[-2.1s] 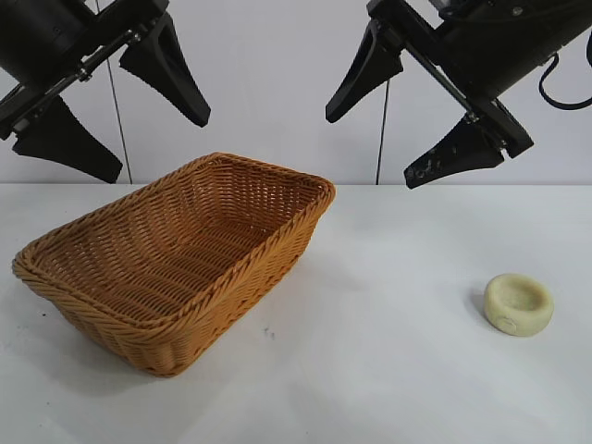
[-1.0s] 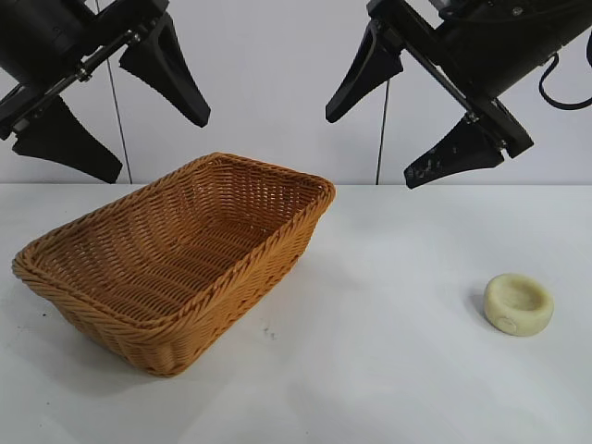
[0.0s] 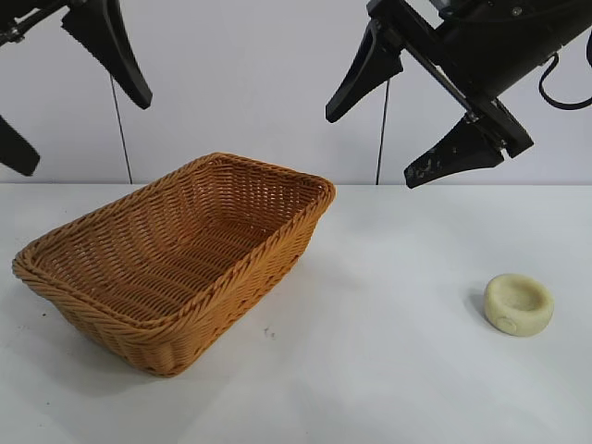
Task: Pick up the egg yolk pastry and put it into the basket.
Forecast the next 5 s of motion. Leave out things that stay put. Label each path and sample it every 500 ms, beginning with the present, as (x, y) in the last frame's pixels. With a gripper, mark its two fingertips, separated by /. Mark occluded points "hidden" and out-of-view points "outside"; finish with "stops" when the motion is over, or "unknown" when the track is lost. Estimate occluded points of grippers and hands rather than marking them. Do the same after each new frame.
brown wicker basket: (175, 261) (175, 261) (175, 261) (175, 261) (175, 261) (175, 261) (175, 261) (206, 261) (228, 257) (269, 244) (284, 261)
robot's left gripper: (56, 160)/(129, 118) (25, 187)/(116, 145) (19, 223)/(103, 182) (31, 312)/(111, 260) (31, 307)/(97, 252) (45, 334)/(109, 281) (67, 360)/(124, 311) (94, 337)/(102, 330) (109, 312)/(117, 306) (143, 267)/(151, 263) (160, 257)/(168, 255)

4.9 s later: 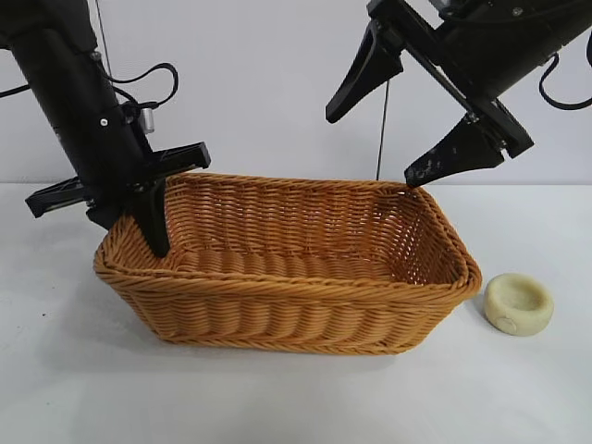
brown wicker basket: (287, 265) (268, 247) (263, 272) stops
robot's left gripper: (160, 261)/(168, 258) (149, 249)/(157, 246) (142, 288)/(149, 285) (121, 301)/(175, 284) (109, 261)/(168, 248) (86, 151)/(144, 148) outside/(30, 118) outside outside stops

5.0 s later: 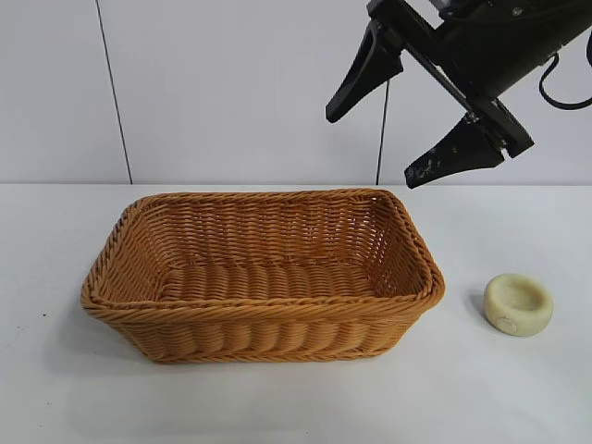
pale yellow egg yolk pastry: (518, 304) (518, 304) (518, 304) (518, 304) (518, 304) (518, 304) (516, 290) (515, 179) (415, 171) (315, 162) (275, 226)
robot's right gripper: (352, 146)/(405, 184) (359, 141)/(413, 176) (473, 135)/(538, 137) (534, 173)/outside (500, 281)/(561, 280) (500, 302)/(549, 302) (528, 294)/(528, 294) (540, 169)/(540, 169) (450, 140)/(450, 140) (320, 146)/(321, 146) (280, 219)/(280, 219)

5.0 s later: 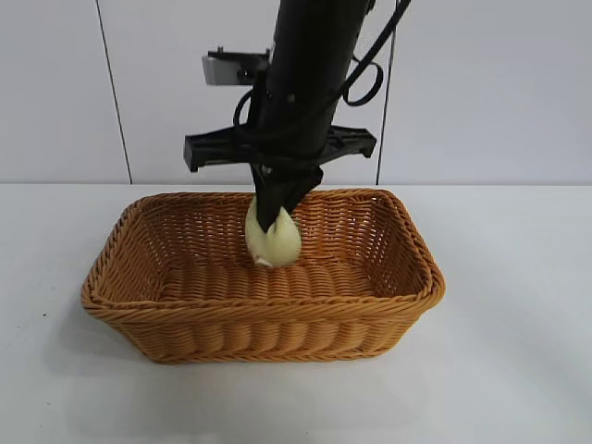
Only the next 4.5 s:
pale yellow egg yolk pastry: (273, 232) (271, 276) stops
robot's right gripper: (280, 226)/(280, 226) (268, 249)/(294, 243) (278, 186)/(329, 170) (342, 139)/(393, 128) (492, 125)/(547, 118) (556, 124)/outside outside outside stops

